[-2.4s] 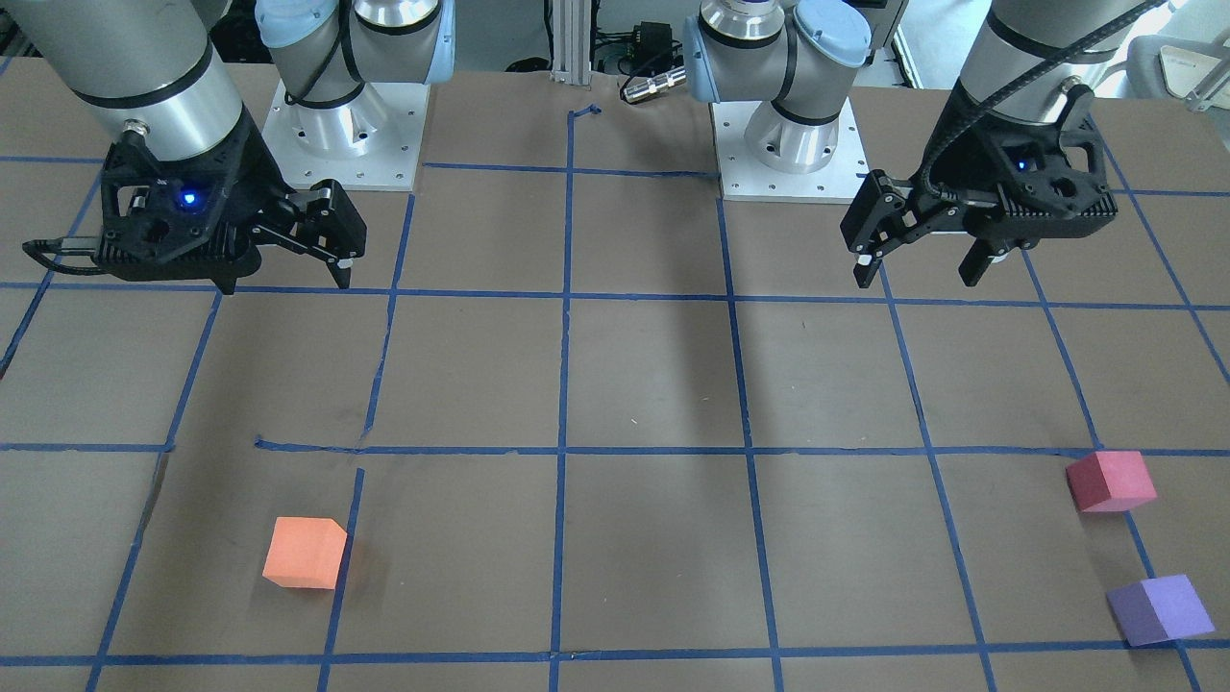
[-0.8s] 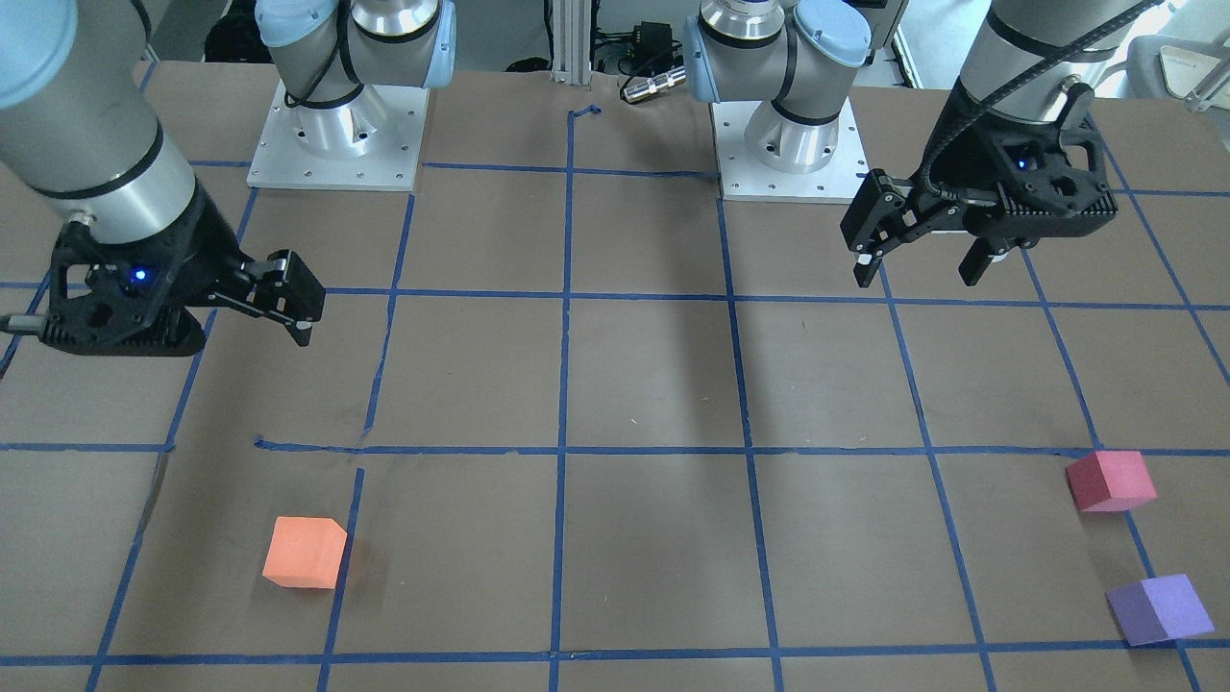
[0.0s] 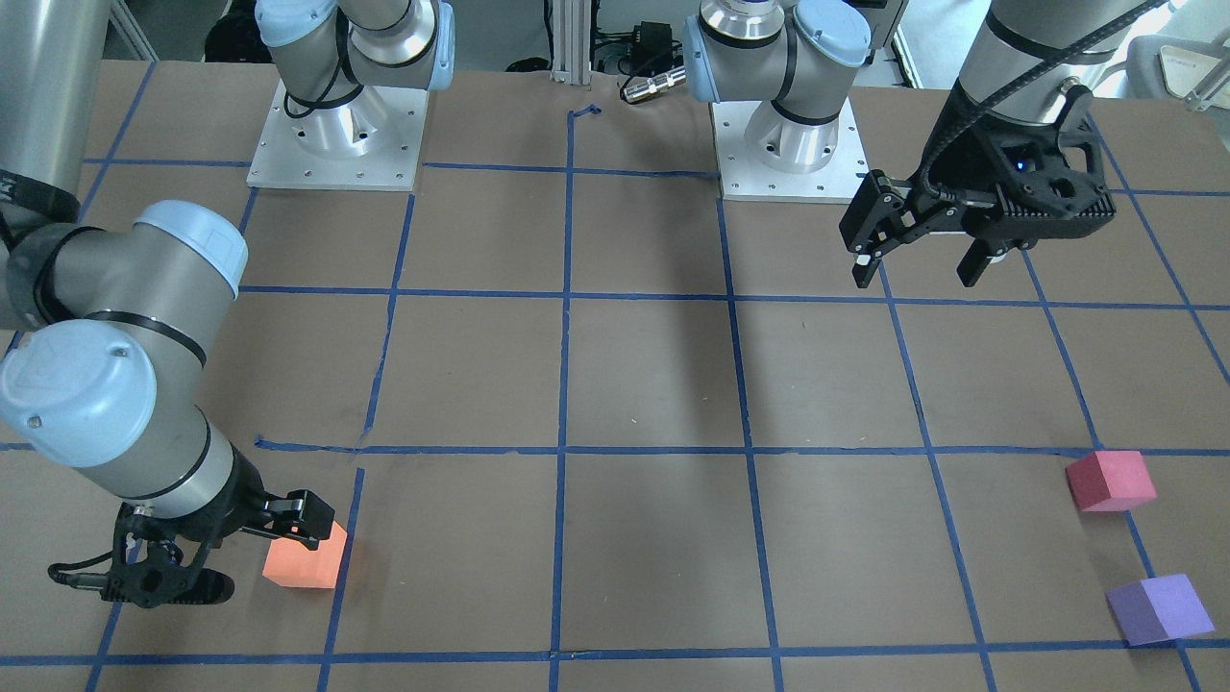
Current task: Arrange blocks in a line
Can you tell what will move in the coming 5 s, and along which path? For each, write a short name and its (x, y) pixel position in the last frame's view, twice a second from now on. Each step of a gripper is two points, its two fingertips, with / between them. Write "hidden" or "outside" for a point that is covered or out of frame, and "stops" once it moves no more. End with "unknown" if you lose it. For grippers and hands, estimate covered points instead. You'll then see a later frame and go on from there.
orange block: (306, 552) (306, 552) (341, 553) (381, 555) (420, 557) (510, 538) (592, 519) stops
robot's left gripper: (958, 281)/(862, 283) (956, 282)/(861, 284) (955, 282)/(860, 285) (956, 282)/(860, 285) (957, 281)/(862, 284) (956, 282)/(861, 284) (956, 282)/(861, 284) (956, 283)/(860, 285) (955, 291)/(860, 293) (944, 326)/(851, 327) (847, 394)/(759, 393)
robot's right gripper: (312, 538)/(223, 536) (337, 561)/(256, 559) (341, 566)/(264, 564) (334, 564)/(287, 562) (427, 572)/(379, 573) (575, 533)/(530, 535) (612, 529)/(569, 530) (617, 531)/(568, 533) (628, 529)/(552, 532) (514, 511)/(425, 504) (379, 377)/(275, 371)

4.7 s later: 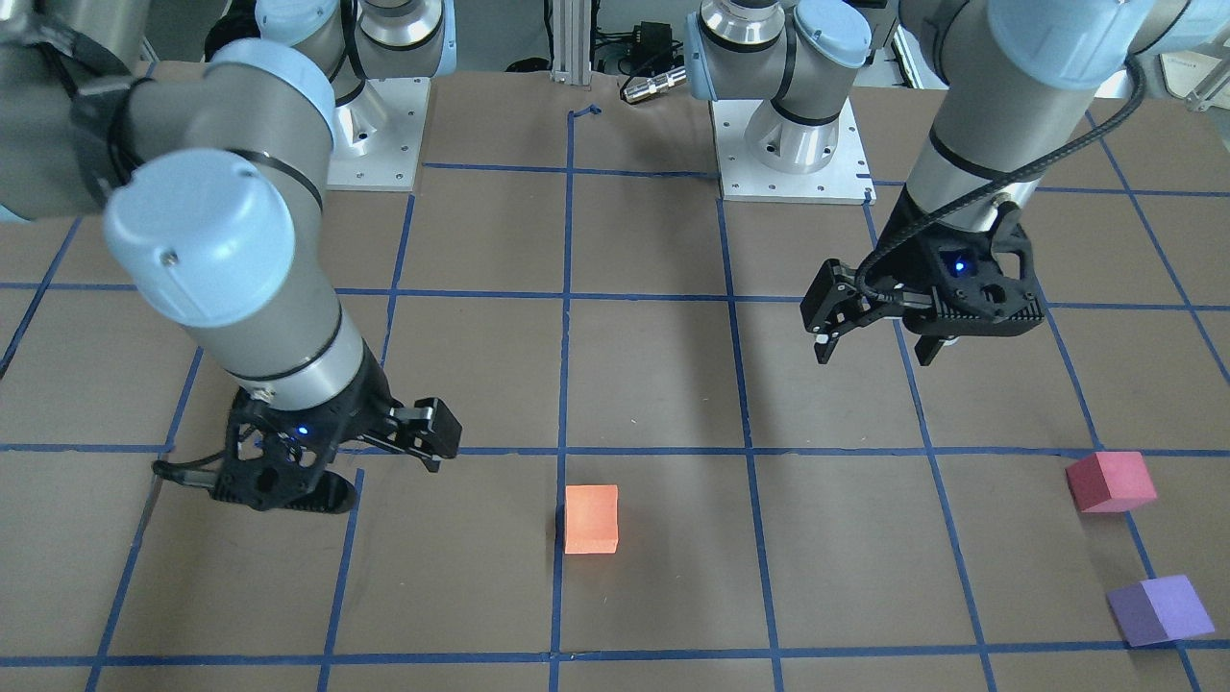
orange block: (592, 519) (592, 519) (592, 519) (592, 519) (592, 519) (595, 523) (744, 519) (892, 515) (1041, 520) (1171, 531) (1158, 533)
robot's left gripper: (915, 356)/(824, 355) (783, 428)/(697, 428) (689, 495)/(609, 494) (643, 534)/(567, 532) (629, 534)/(555, 531) (622, 527)/(563, 524) (642, 518)/(601, 517) (848, 521)/(804, 526) (1079, 516)/(1034, 518) (1198, 537)/(1152, 537) (1202, 550)/(1157, 547)
robot's right gripper: (439, 467)/(345, 458) (366, 317)/(259, 317) (356, 283)/(249, 286) (353, 268)/(248, 269) (357, 261)/(253, 263) (336, 255)/(228, 255) (330, 251)/(221, 251) (330, 252)/(222, 251) (330, 254)/(222, 253) (359, 252)/(253, 259) (352, 254)/(244, 264)

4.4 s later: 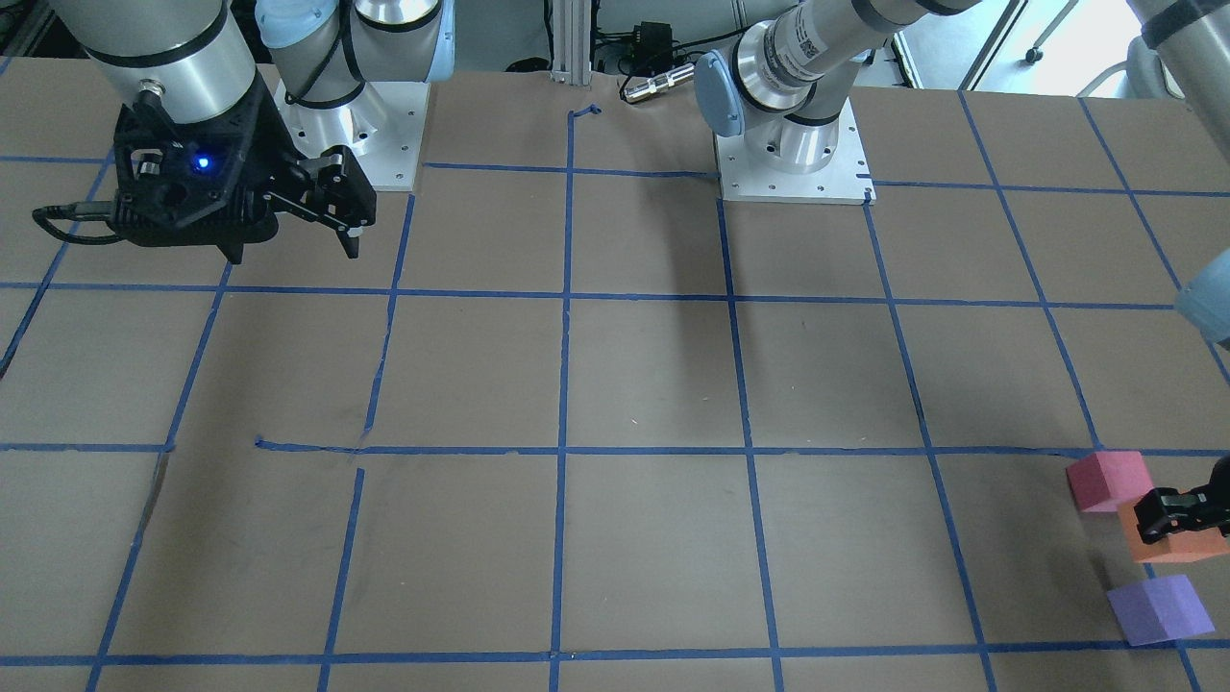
orange block: (1172, 531) (1160, 533) (1147, 536) (1135, 538) stops
robot's left gripper: (1190, 534)/(1144, 534) (1204, 549)/(1159, 547) (1177, 550)/(1135, 547) (1155, 548)/(1114, 547) (1153, 551)/(1114, 551) (1157, 548)/(1120, 548) (1152, 549)/(1115, 549) (1150, 549)/(1101, 547) (1203, 538)/(1129, 537) outside/(1148, 450) (1153, 375)/(1068, 380)
robot's right gripper: (351, 251)/(243, 256) (356, 253)/(250, 263) (339, 255)/(227, 264) (331, 246)/(218, 253) stops

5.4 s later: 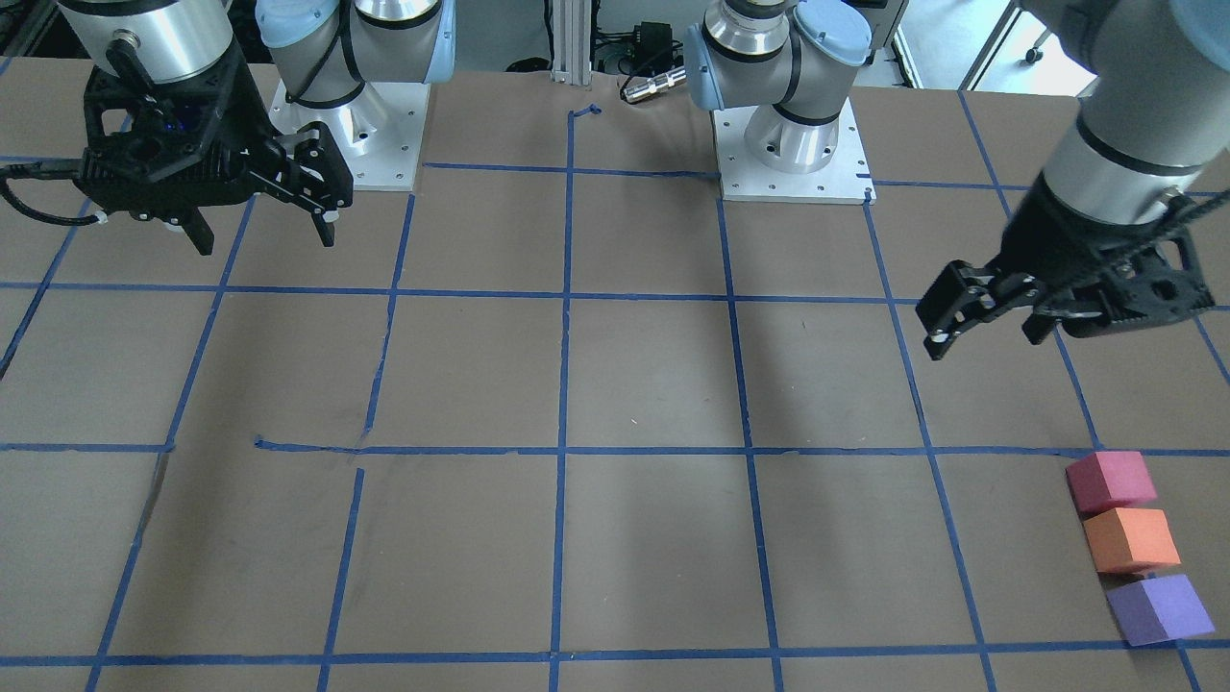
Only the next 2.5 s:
robot's left gripper: (1025, 337)/(936, 352) (868, 282)/(773, 290) (852, 226)/(759, 232) (849, 210)/(758, 217) (856, 231)/(762, 237) (852, 230)/(758, 236)

